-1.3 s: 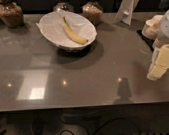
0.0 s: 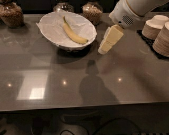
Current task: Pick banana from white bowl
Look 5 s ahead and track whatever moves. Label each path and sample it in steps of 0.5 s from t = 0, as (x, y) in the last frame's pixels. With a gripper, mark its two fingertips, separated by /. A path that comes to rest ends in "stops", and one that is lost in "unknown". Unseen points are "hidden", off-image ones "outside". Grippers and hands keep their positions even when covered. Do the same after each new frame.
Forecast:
robot gripper: (104, 51)/(101, 53) (94, 47)/(91, 48) (83, 43)/(82, 44) (70, 38)/(69, 39) (64, 36)/(64, 36) (64, 36)/(67, 34) (65, 39)/(69, 35) (67, 42)/(73, 36) (69, 44)/(76, 38) (72, 44)/(78, 38) (73, 42)/(78, 36)

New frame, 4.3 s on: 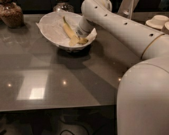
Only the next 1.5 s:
yellow banana: (73, 34) (72, 32) (72, 30) (72, 29)
robot gripper: (71, 45)/(78, 39) (73, 43)/(78, 37) (75, 40)/(79, 35) (76, 38)/(79, 33)

